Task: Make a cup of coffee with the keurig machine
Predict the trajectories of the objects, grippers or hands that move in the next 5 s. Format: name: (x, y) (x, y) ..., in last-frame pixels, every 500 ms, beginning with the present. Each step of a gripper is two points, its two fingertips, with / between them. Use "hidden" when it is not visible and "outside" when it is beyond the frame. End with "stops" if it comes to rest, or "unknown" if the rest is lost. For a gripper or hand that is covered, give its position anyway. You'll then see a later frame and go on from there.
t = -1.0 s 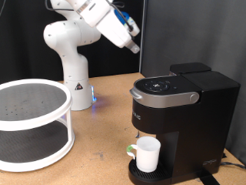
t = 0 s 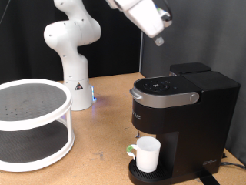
robot gripper: (161, 44)/(148, 35) (166, 47)/(151, 36) (171, 49)/(153, 38) (174, 51)/(155, 39) (174, 53)/(155, 41) (172, 59)/(153, 47) (167, 72)/(154, 62) (162, 81)/(156, 76) (160, 83)/(156, 81) (160, 85)/(157, 82) (159, 86)/(157, 84)

